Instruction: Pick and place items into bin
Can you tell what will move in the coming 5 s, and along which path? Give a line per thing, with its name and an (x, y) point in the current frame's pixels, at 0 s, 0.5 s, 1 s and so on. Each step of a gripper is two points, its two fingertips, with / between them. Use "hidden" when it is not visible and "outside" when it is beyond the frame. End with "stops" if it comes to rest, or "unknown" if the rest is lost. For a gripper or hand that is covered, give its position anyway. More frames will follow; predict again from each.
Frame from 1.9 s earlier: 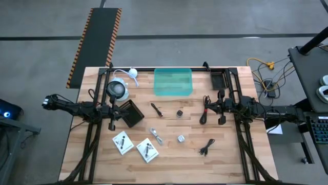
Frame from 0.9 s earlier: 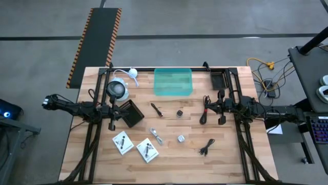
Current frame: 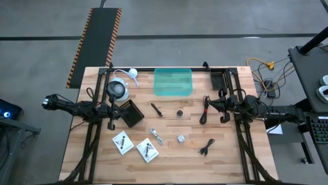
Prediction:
black cable with red tie: (205, 110) (205, 110) (205, 110) (205, 110) (205, 110) (205, 110) (205, 110) (205, 110) (205, 110) (203, 108) (194, 99)
robot's left gripper: (128, 111)/(128, 112) (129, 106)/(129, 110) (127, 101)/(128, 109) stops
robot's right gripper: (208, 102)/(208, 102) (206, 100)/(206, 98) (196, 98)/(197, 93) (195, 100)/(195, 95) (205, 107)/(204, 102) (209, 117)/(207, 113) (205, 118)/(202, 115) (206, 119)/(203, 116) (205, 120)/(202, 117) (202, 118)/(202, 118) (186, 110)/(186, 110)

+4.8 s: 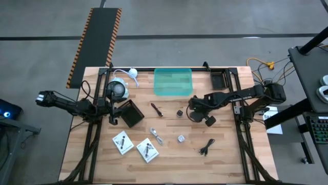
black cable with red tie: (201, 107) (184, 86) (175, 73) (173, 72) (174, 73) (175, 71) (177, 72) (175, 73) (172, 78) (169, 83) (169, 84)
robot's right gripper: (196, 115)/(196, 115) (173, 92)/(173, 92) (172, 67)/(172, 67) (166, 71)/(166, 71) (166, 72)/(166, 72) (167, 71)/(167, 71) (170, 74)/(170, 74) (168, 74)/(168, 74) (170, 74)/(170, 70) (165, 86)/(166, 82) (161, 104)/(161, 101)

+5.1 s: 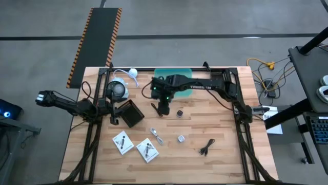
small thin black cable: (157, 110) (157, 110) (157, 110) (157, 110) (156, 111) (156, 112) (156, 113) (159, 106) (164, 94) (169, 81) (170, 76)
robot's right gripper: (160, 107)/(161, 104) (159, 112)/(160, 107) (157, 113)/(159, 108) (157, 113)/(158, 108) (158, 115)/(160, 110) (159, 116)/(161, 111) (158, 116)/(159, 114) (162, 117)/(163, 116) (166, 90)/(167, 89) (174, 78)/(175, 77) (173, 77)/(173, 75)

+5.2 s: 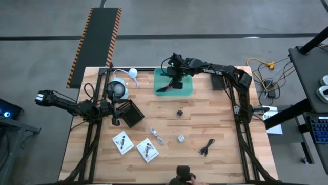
small thin black cable: (169, 76) (169, 84) stops
robot's right gripper: (173, 77)/(173, 75) (171, 79)/(172, 74) (186, 110)/(185, 105) (201, 139)/(199, 133) (205, 155)/(202, 149) (205, 153)/(203, 148) (204, 151)/(204, 150) (195, 142)/(194, 140) (178, 119)/(177, 118) (171, 85)/(171, 84) (174, 78)/(175, 77)

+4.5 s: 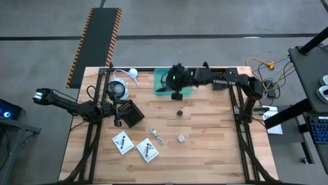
robot's left gripper: (131, 102)/(133, 109) (131, 102)/(133, 109) (131, 102)/(133, 109) (132, 102)/(133, 109) (132, 99)/(134, 107) (151, 111)/(151, 120) (163, 125)/(162, 133) (163, 133)/(161, 140) (161, 135)/(160, 142) (159, 134)/(158, 141) (159, 136)/(158, 139)
robot's right gripper: (171, 85)/(171, 84) (174, 78)/(175, 77) (177, 81)/(178, 78) (176, 89)/(176, 87) (191, 96)/(192, 95) (190, 99)/(191, 98) stops

